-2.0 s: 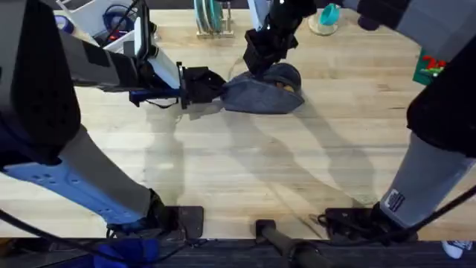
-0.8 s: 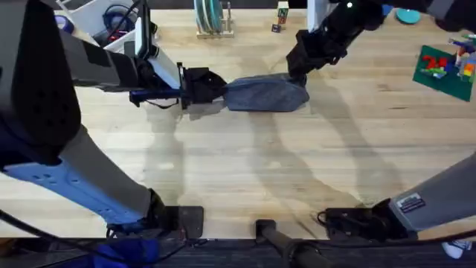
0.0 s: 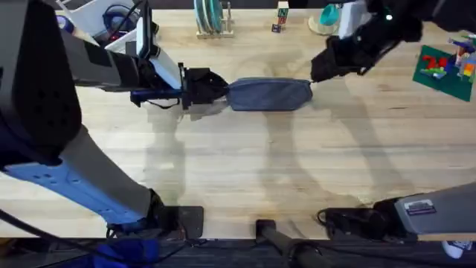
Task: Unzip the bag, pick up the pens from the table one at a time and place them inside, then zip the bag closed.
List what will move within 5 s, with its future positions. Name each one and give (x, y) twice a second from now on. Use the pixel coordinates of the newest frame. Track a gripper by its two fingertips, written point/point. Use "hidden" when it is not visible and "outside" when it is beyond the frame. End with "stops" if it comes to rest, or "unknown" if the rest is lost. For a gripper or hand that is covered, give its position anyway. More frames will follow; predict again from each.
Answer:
grey zippered pencil bag: (269, 95) (288, 95) stops
robot's left gripper: (227, 86)/(227, 86) (224, 86)/(224, 86) (224, 86)/(224, 86) (220, 74)/(227, 98) (218, 71)/(227, 94) (208, 49)/(221, 68) (195, 28)/(218, 52) (192, 45)/(218, 67) (190, 50)/(216, 71) stops
robot's right gripper: (317, 77)/(317, 77) (334, 85)/(334, 85) (334, 85)/(334, 85) (331, 84)/(338, 85) (323, 83)/(353, 84) (332, 71)/(366, 73) (340, 77)/(376, 78) (346, 77)/(383, 79) (355, 76)/(388, 85) (363, 73)/(379, 89) (346, 77)/(354, 91)

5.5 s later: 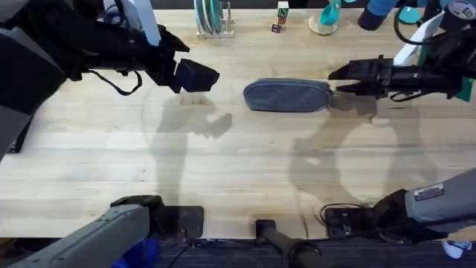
robot's right gripper: (332, 76)/(339, 86) (328, 75)/(330, 89) (328, 78)/(329, 93) (330, 76)/(331, 91) (333, 67)/(330, 84) (335, 71)/(333, 84) (339, 73)/(341, 84) (348, 80)/(362, 92) (373, 90)/(403, 99) (377, 85)/(409, 93) (354, 86)/(373, 94)

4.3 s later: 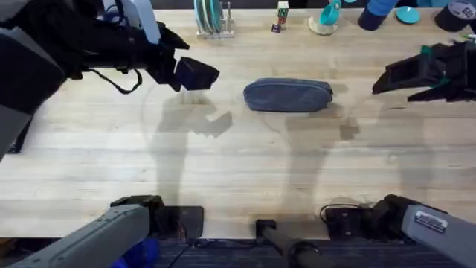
robot's right gripper: (377, 88)/(410, 96) (361, 86)/(384, 94) (345, 78)/(359, 86) (336, 73)/(345, 83) (320, 77)/(329, 87) (321, 75)/(327, 88) (323, 78)/(328, 93) (331, 67)/(331, 85) (324, 67)/(324, 85) (319, 72)/(320, 89) (331, 64)/(335, 76)

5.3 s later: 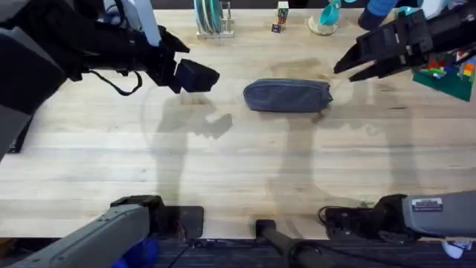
robot's left gripper: (190, 50)/(216, 71) (190, 50)/(216, 71) (193, 47)/(220, 72) (238, 50)/(254, 88) (278, 60)/(284, 95) (292, 67)/(295, 100) (295, 75)/(297, 98) (294, 82)/(295, 98) (295, 89)/(295, 89) stops
robot's right gripper: (338, 67)/(351, 76) (368, 66)/(405, 71) (364, 84)/(402, 92) (364, 87)/(402, 94) (364, 88)/(402, 96) (364, 88)/(402, 96) (364, 88)/(402, 96) (364, 88)/(402, 96) (363, 87)/(400, 95) (346, 86)/(376, 98) (329, 91)/(353, 103)

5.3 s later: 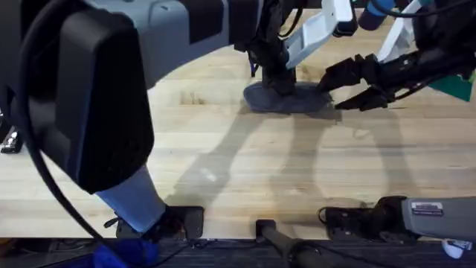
robot's right gripper: (319, 92)/(336, 104) (316, 85)/(332, 97) (313, 88)/(327, 99) (319, 94)/(322, 96) (319, 97)/(319, 97) (321, 99)/(321, 99) (327, 102)/(327, 102) (338, 103)/(338, 103) (354, 108)/(354, 108) (354, 113)/(354, 114) (354, 114)/(354, 114)

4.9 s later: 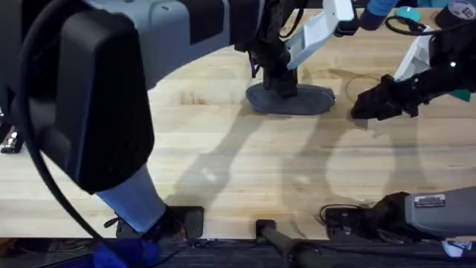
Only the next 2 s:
robot's left gripper: (296, 91)/(296, 91) (288, 75)/(291, 105) (291, 51)/(297, 84) (272, 40)/(293, 69) (231, 5)/(267, 37)
robot's right gripper: (354, 114)/(354, 114) (343, 107)/(367, 121) (348, 101)/(374, 115) (354, 87)/(383, 99) (354, 80)/(387, 87)

